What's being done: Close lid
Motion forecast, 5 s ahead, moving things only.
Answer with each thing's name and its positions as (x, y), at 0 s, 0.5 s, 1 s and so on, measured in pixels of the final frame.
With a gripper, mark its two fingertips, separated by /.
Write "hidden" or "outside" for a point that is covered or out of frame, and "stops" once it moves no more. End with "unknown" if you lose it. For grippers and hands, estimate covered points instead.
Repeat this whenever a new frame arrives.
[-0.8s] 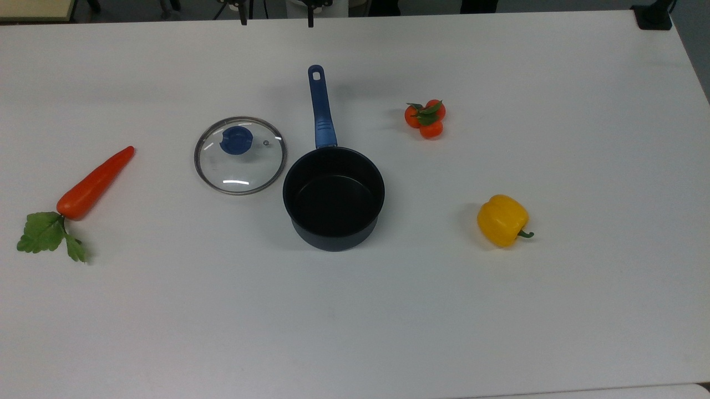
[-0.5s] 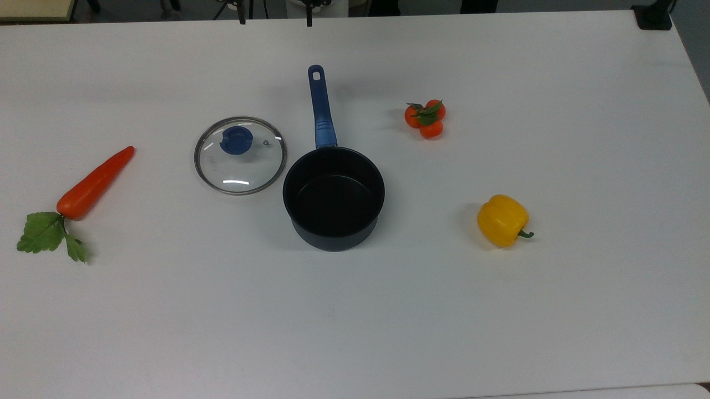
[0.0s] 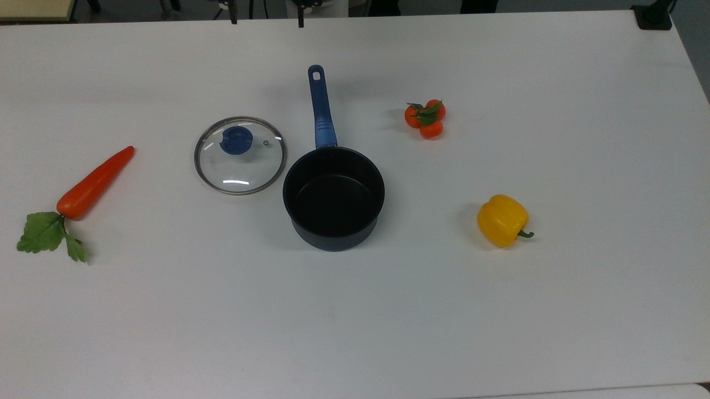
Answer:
glass lid with blue knob: (241, 155) (241, 155) (241, 155) (241, 155) (240, 155) (238, 156) (233, 148) (252, 140) (286, 150) (318, 176) (327, 188)
gripper: (235, 20)/(296, 24) (207, 55)/(263, 60) (199, 101)/(250, 102) (206, 141)/(254, 141) (211, 143)/(257, 143) (219, 145)/(251, 146) (215, 136)/(246, 138) (208, 115)/(242, 119) (269, 131)/(306, 133) (305, 161)/(340, 162) (307, 173)/(342, 173)

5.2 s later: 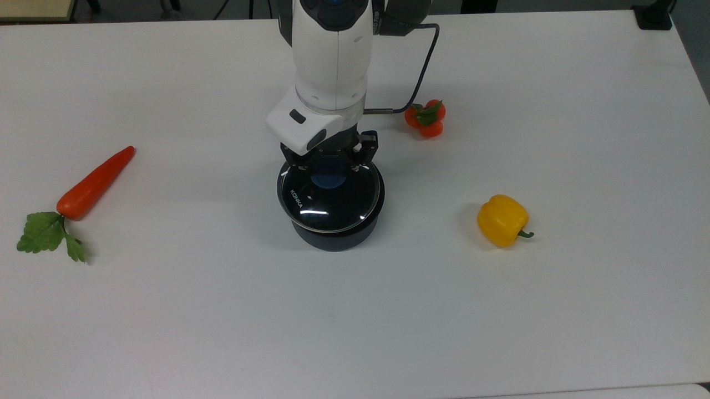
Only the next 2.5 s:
gripper: (311, 174)/(346, 174) (314, 174)/(349, 174) (315, 174)/(350, 174) (316, 178)/(351, 177) (315, 177)/(355, 177) (302, 157)/(359, 159)

